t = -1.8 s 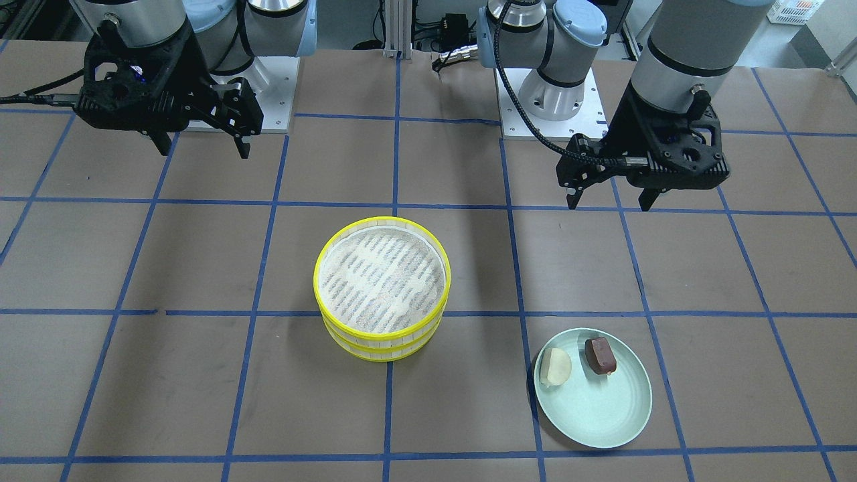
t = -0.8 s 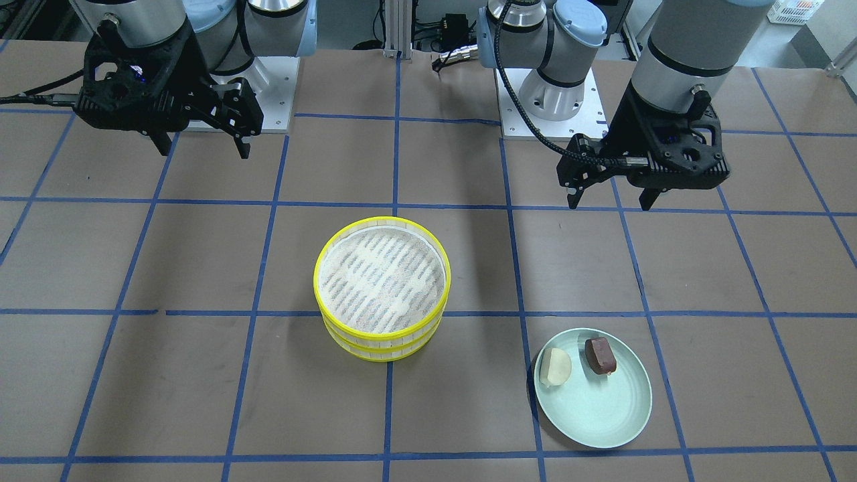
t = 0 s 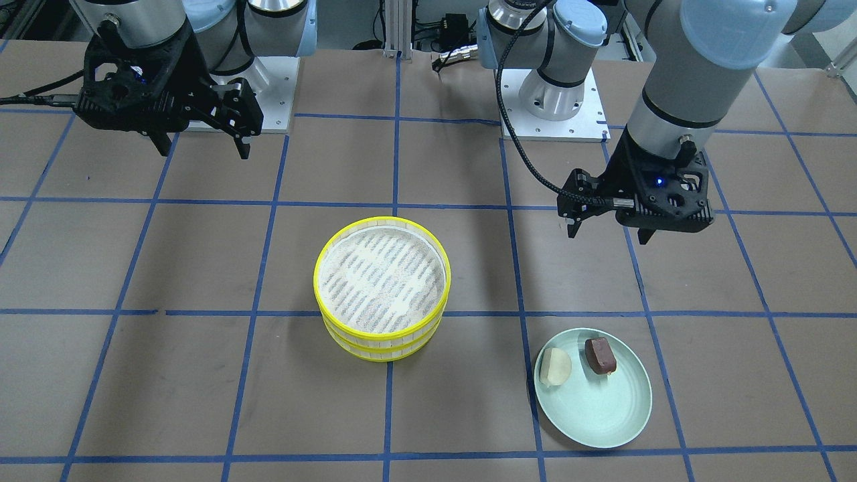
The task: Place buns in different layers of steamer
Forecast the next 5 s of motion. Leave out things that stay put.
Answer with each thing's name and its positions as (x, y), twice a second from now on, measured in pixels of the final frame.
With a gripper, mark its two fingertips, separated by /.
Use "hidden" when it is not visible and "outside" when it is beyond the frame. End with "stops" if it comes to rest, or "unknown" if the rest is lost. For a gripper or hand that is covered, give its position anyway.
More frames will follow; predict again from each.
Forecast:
yellow-rimmed steamer layer: (382, 283) (382, 283) (382, 283) (382, 283) (382, 283) (382, 283) (382, 282) (383, 282) (366, 280) (280, 273) (208, 267)
white bun: (556, 366) (556, 366) (556, 366) (556, 366) hidden hidden hidden hidden hidden (564, 370) (530, 364)
robot's left gripper: (637, 241)/(573, 235) (639, 280)/(576, 270) (638, 300)/(577, 288) (629, 343)/(572, 327) (599, 378)/(548, 361) (581, 385)/(536, 370) (576, 385)/(533, 371) (573, 385)/(539, 373) (571, 383)/(544, 373) (566, 378)/(560, 377) (561, 375)/(556, 373)
robot's right gripper: (244, 155)/(173, 153) (246, 157)/(175, 155) (253, 163)/(185, 161) (263, 173)/(196, 172) (311, 228)/(251, 224) (334, 259)/(279, 252) (336, 274)/(287, 267) (320, 273)/(311, 271) (321, 261)/(316, 260) (233, 259)/(228, 258) (99, 264)/(93, 264)

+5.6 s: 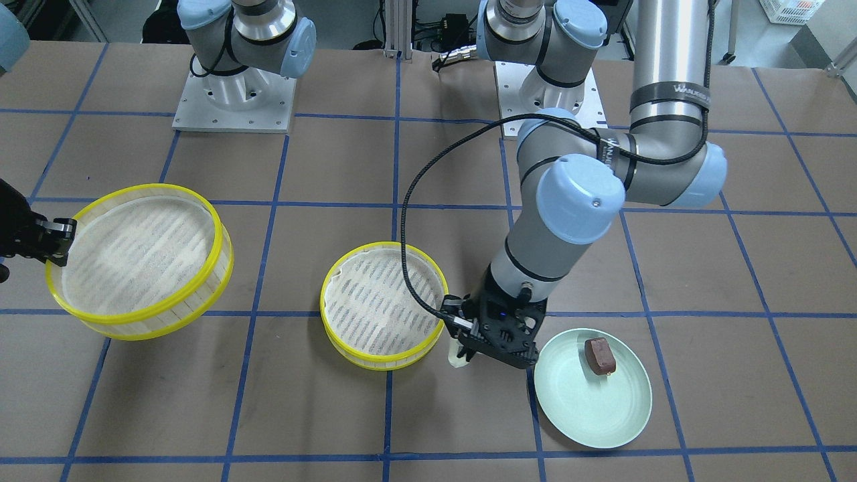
yellow-rimmed steamer layer: (139, 261) (140, 260) (140, 259) (142, 258) (144, 258) (149, 259) (210, 261) (292, 265) (368, 275) (377, 279) (381, 282)
white bun: (459, 351) hidden hidden hidden (378, 309) (378, 309) (378, 309) (378, 309) hidden hidden hidden
robot's left gripper: (464, 355)/(460, 353) (409, 337)/(405, 335) (384, 314)/(380, 312) (432, 318)/(387, 301) (573, 296)/(513, 288) (687, 295)/(626, 292) (683, 338)/(628, 334) (657, 363)/(609, 359) (640, 369)/(597, 364) (624, 371)/(585, 367) (612, 369)/(584, 366)
robot's right gripper: (64, 259)/(57, 260) (64, 259)/(58, 259) (65, 259)/(59, 259) (66, 259)/(59, 259) (68, 259)/(61, 259) (71, 260)/(64, 260) (113, 264)/(107, 264) (233, 257)/(227, 257) (302, 265)/(297, 264) (316, 267)/(311, 267) (317, 270)/(312, 270)

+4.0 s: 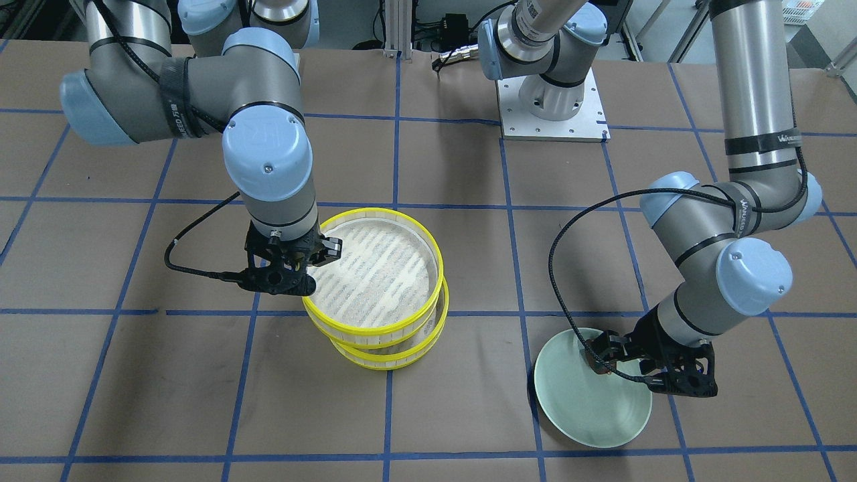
yellow-rimmed steamer layer: (374, 276) (377, 279) (381, 283) (384, 286) stops
brown bun: (600, 355) (601, 355) (602, 355) (607, 354) (625, 353) (607, 341) (557, 320) (508, 300) (482, 289) hidden hidden
robot's left gripper: (639, 369)/(596, 365) (623, 371)/(584, 367) (611, 369)/(584, 366) (607, 367)/(598, 366) (625, 362)/(616, 361) (622, 352)/(614, 351) (577, 332)/(568, 331) (516, 309)/(507, 309) (453, 289)/(444, 289) (419, 286)/(411, 284) (393, 294)/(385, 292)
robot's right gripper: (304, 265)/(299, 265) (316, 267)/(311, 267) (317, 271)/(312, 270) (318, 279)/(313, 278) (317, 283)/(312, 283) (319, 284)/(314, 284) (319, 282)/(314, 282) (332, 279)/(305, 278) (330, 265)/(272, 264) (272, 206)/(207, 206) (247, 136)/(178, 133)

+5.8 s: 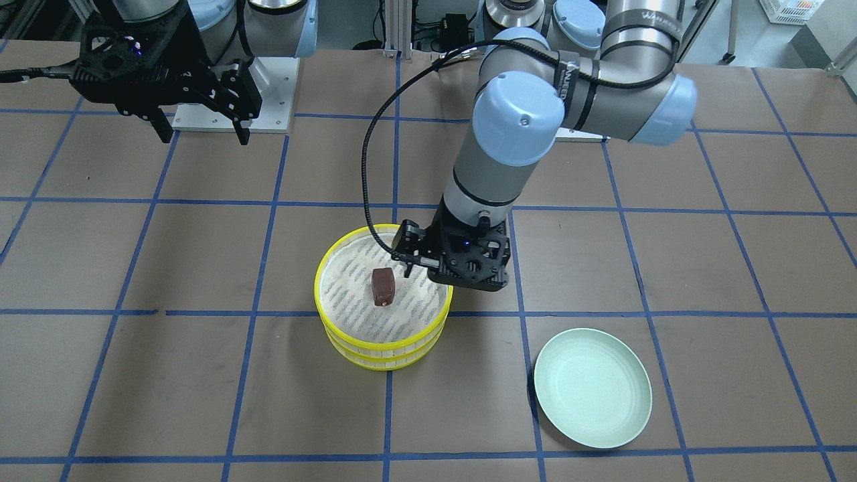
robot's left gripper: (469, 283)/(412, 274) (574, 264)/(511, 260) (611, 244)/(548, 243) (624, 229)/(561, 232) (597, 224)/(535, 224) (581, 222)/(520, 217) stops
robot's right gripper: (244, 142)/(173, 140) (243, 142)/(173, 140) (242, 142)/(172, 140) (244, 142)/(173, 140) (230, 132)/(157, 130) (218, 135)/(142, 132) (218, 186)/(142, 185) (220, 189)/(144, 188) (218, 189)/(142, 188) (218, 191)/(142, 190) (220, 197)/(145, 195)

